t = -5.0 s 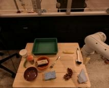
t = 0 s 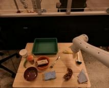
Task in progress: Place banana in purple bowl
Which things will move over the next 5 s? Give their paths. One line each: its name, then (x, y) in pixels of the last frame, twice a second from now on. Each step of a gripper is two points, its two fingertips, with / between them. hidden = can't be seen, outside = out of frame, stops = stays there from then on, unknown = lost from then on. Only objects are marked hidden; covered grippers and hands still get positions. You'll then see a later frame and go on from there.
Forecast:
robot's right gripper: (73, 58)/(69, 48) (73, 58)/(69, 48) (73, 57)/(68, 48) (73, 57)/(68, 48) (72, 57)/(67, 48) (72, 58)/(67, 49) (73, 58)/(67, 49) (73, 58)/(68, 50) (73, 59)/(68, 50) stops

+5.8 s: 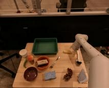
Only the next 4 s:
yellow banana: (68, 52) (67, 52) (66, 52) (65, 52) (64, 52) (63, 52) (62, 51) (61, 51) (60, 51)
robot's right gripper: (72, 57)/(69, 49) (71, 57)/(68, 50) (69, 55)/(68, 52) (69, 54)/(69, 53) (68, 53)/(68, 52) (67, 52)/(67, 51) (66, 52)/(65, 51) (63, 51)/(63, 51) (61, 51)/(61, 51)

